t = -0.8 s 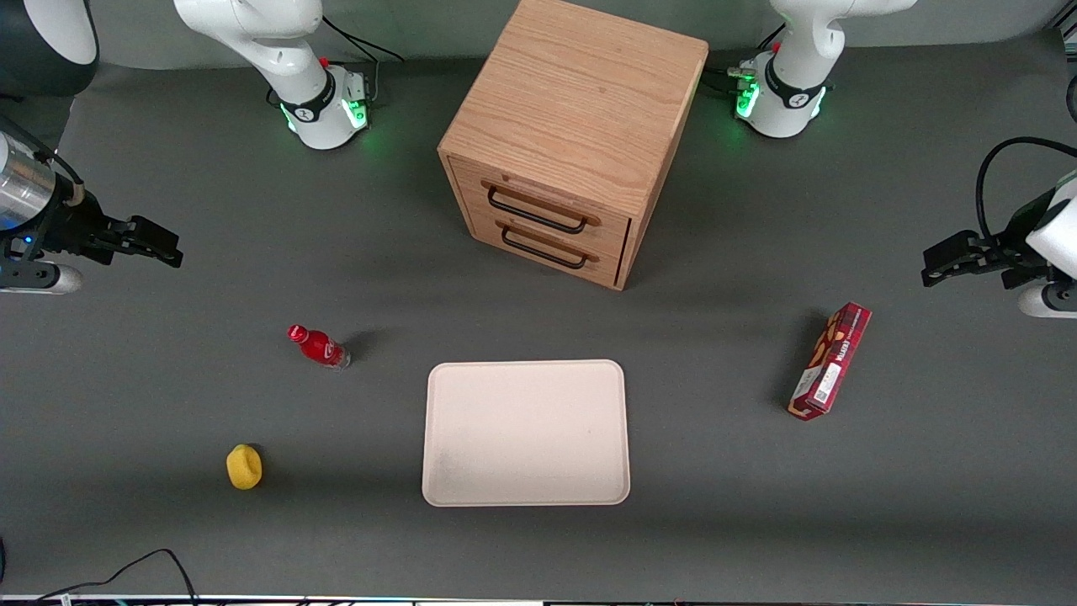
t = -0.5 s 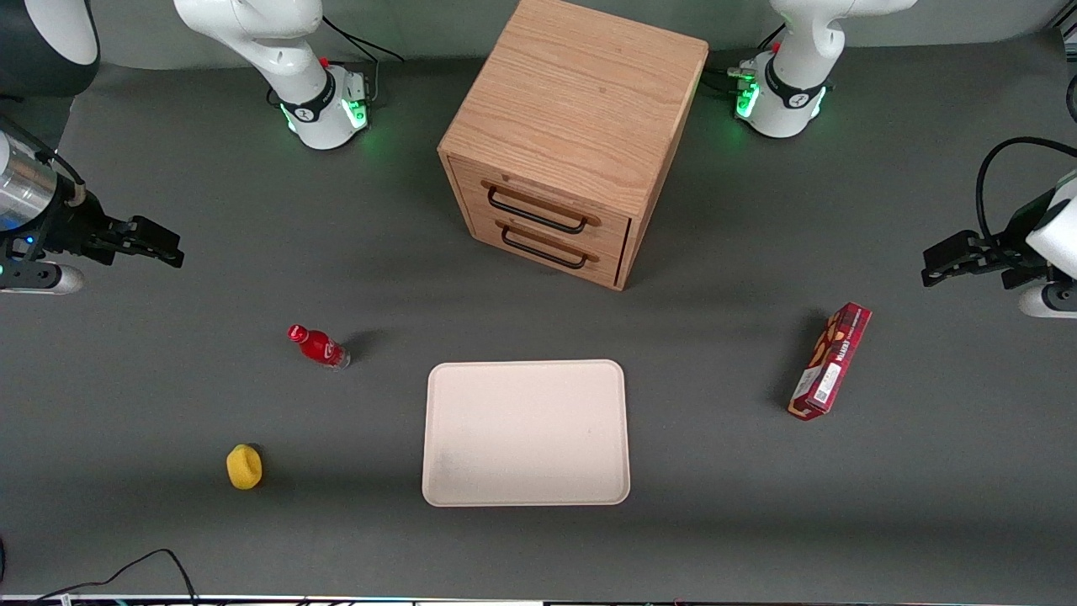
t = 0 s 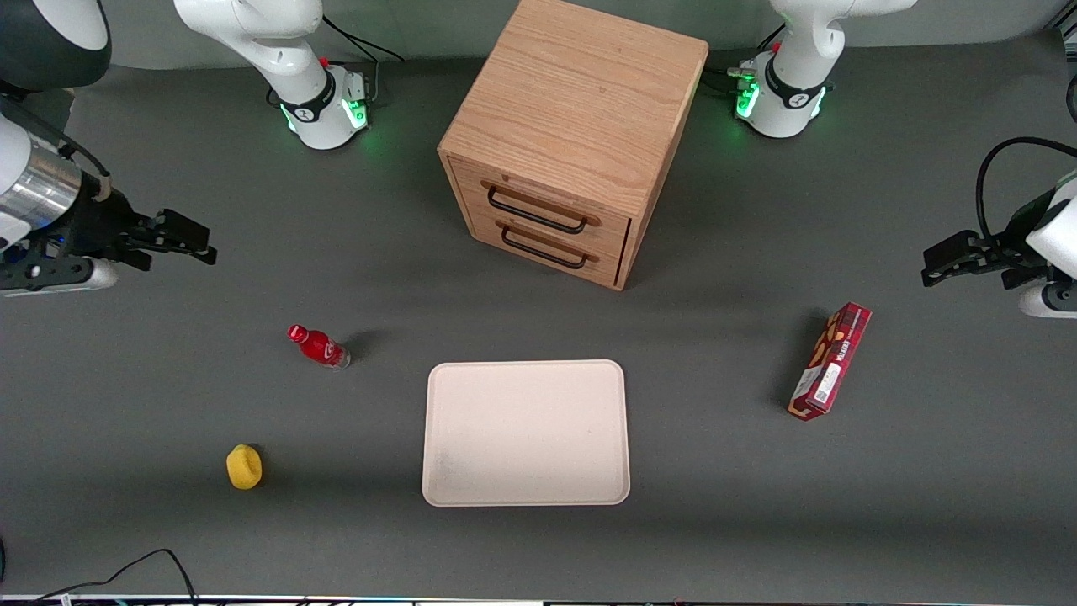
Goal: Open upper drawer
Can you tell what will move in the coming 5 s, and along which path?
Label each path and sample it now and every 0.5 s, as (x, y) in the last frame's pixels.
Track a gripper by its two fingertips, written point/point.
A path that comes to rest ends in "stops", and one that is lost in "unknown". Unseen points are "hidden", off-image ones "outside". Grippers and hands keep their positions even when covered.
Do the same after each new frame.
wooden upper drawer with black handle: (567, 141) (567, 141) (567, 141) (567, 141) (567, 141) (567, 141) (567, 141) (564, 148) (560, 156) (556, 165) (549, 185)
gripper: (155, 265)/(215, 259) (259, 276)/(315, 248) (392, 257)/(433, 213) (479, 258)/(510, 212) (512, 240)/(539, 193) (516, 247)/(543, 200) (507, 259)/(536, 213) (512, 256)/(539, 211) (516, 264)/(543, 219) (497, 288)/(524, 244) (477, 313)/(504, 268)

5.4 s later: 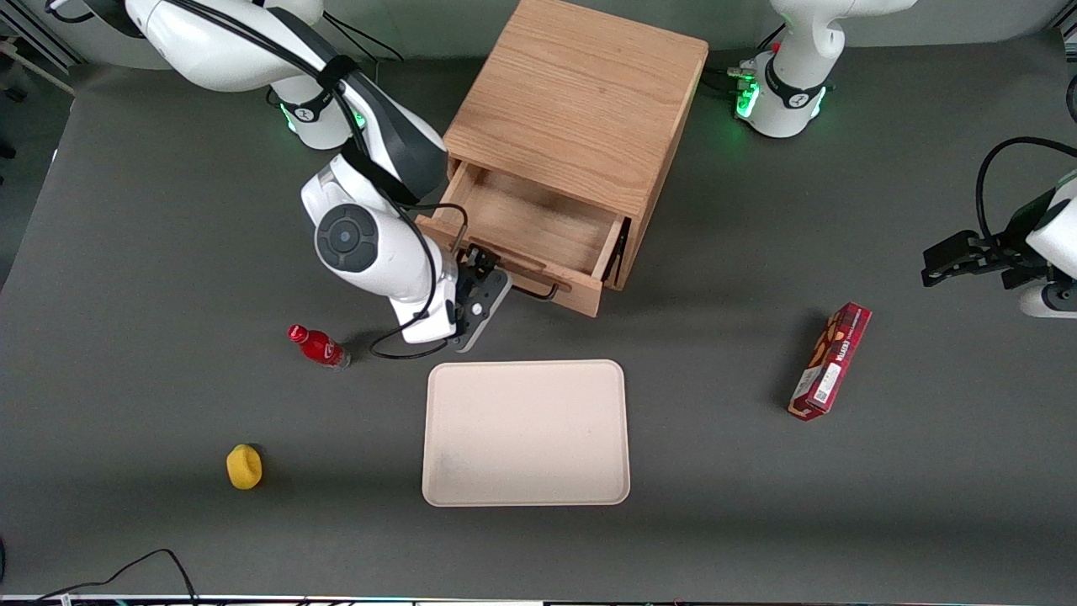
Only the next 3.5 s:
wooden upper drawer with black handle: (544, 199) (529, 230) (519, 252) (513, 266) stops
gripper: (464, 324)/(494, 280) (437, 352)/(470, 310) (418, 374)/(455, 333) (406, 387)/(444, 347) (398, 388)/(438, 348) (315, 369)/(359, 327) (137, 301)/(197, 282) (108, 213)/(176, 215)

